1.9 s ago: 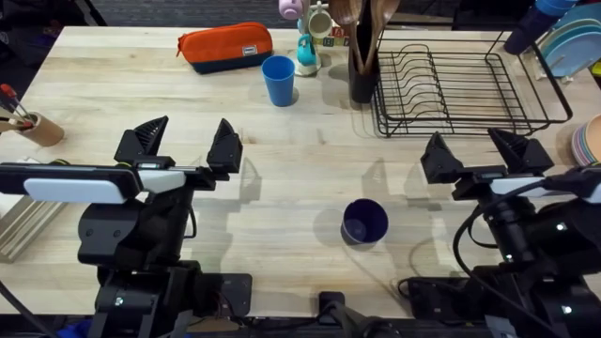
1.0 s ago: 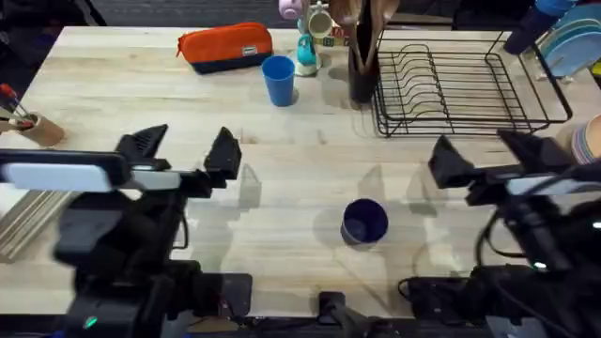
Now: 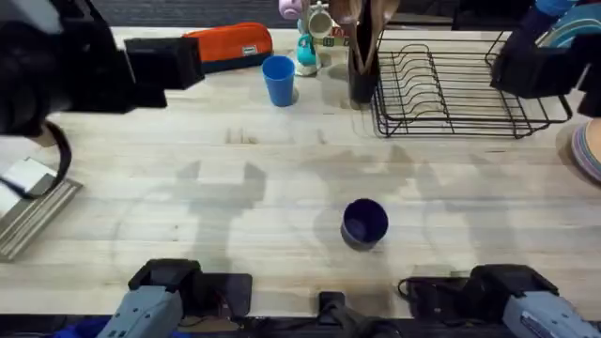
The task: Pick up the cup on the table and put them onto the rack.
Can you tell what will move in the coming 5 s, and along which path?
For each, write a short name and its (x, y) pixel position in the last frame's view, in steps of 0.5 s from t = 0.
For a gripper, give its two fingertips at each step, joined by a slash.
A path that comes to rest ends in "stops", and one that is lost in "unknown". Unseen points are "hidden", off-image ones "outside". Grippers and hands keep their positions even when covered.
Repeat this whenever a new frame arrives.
dark purple cup: (364, 224) (364, 224) (364, 224) (364, 224) (364, 224) (364, 224) (364, 224) (364, 224) (364, 224) (365, 222) (368, 204)
robot's right gripper: (503, 55)/(577, 49) (464, 87)/(519, 77) (441, 151)/(483, 135) (422, 186)/(452, 140) (393, 205)/(404, 150) (385, 202)/(394, 154) (381, 212)/(382, 158) (368, 209)/(369, 161) (359, 220)/(357, 176) (356, 200)/(356, 199) (364, 205)/(364, 204)

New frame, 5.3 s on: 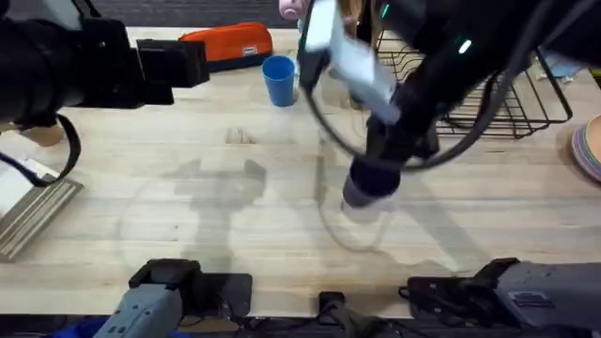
dark purple cup: (371, 181) (406, 95) (413, 77) (413, 75) (405, 89) (401, 100) stops
robot's right gripper: (363, 161)/(363, 161) (409, 62)/(409, 62) (439, 38)/(439, 38) (419, 57)/(419, 57) (409, 73)/(409, 73) (406, 82)/(406, 82) (404, 86)/(407, 83) (401, 91)/(410, 80) (401, 95)/(411, 83) (405, 83)/(416, 70) (414, 61)/(432, 39)

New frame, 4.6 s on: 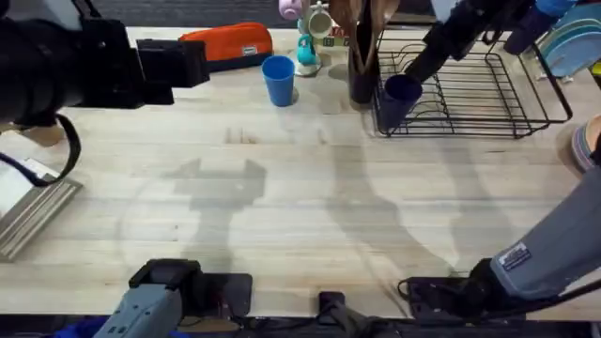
robot's left gripper: (112, 57)/(186, 58) (112, 57)/(186, 58) (112, 57)/(186, 58) (109, 48)/(185, 49) (134, 49)/(200, 50) (157, 32)/(216, 32) (191, 31)/(240, 29) (225, 46)/(267, 46) (234, 55)/(273, 53) (240, 70)/(276, 68) (259, 70)/(259, 70)
robot's right gripper: (407, 79)/(418, 65) (413, 58)/(438, 28) (432, 46)/(462, 9) (489, 10)/outside (508, 69)/(580, 22) (513, 84)/(593, 53) (504, 78)/(581, 50) (500, 80)/(574, 52) stops

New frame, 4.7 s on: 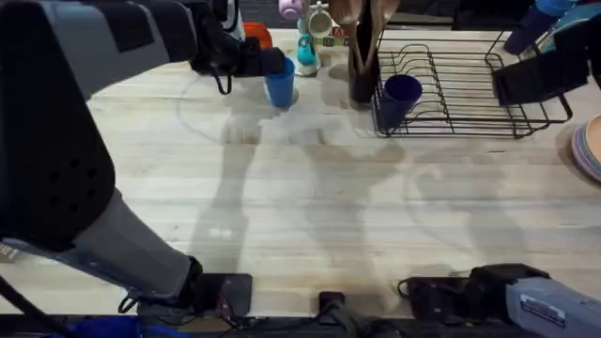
light blue cup: (279, 81) (274, 71) (270, 62) (296, 56) (338, 50) (382, 41) (411, 32) (425, 42) (425, 56) (420, 61) (412, 71)
robot's left gripper: (243, 71)/(273, 69) (261, 70)/(261, 70) (256, 50)/(256, 50) (279, 35)/(279, 35) (328, 32)/(328, 32) (372, 17)/(372, 17) (397, 9)/(397, 9) (417, 33)/(417, 33) (416, 39)/(416, 39) (414, 38)/(414, 38) (405, 50)/(405, 50)
robot's right gripper: (500, 79)/(574, 52) (500, 79)/(574, 52) (500, 81)/(573, 54) (511, 85)/(591, 59) (555, 82)/outside (526, 116)/outside (520, 113)/outside stops

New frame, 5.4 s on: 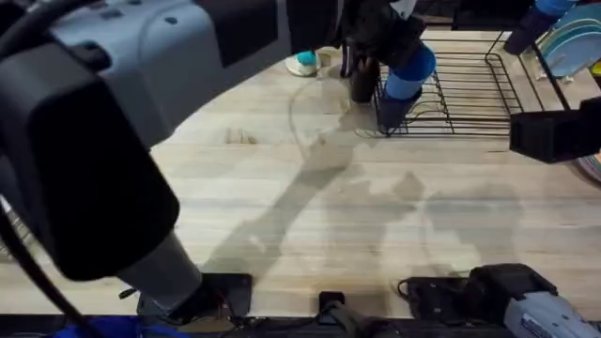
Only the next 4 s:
light blue cup: (409, 71) (406, 84) (403, 94) stops
robot's left gripper: (404, 52)/(404, 52) (399, 64)/(399, 64) (395, 66)/(401, 69) (394, 65)/(403, 69) (391, 58)/(406, 65) (384, 54)/(405, 65) (356, 53)/(397, 76) (315, 34)/(359, 54) (294, 38)/(339, 62)

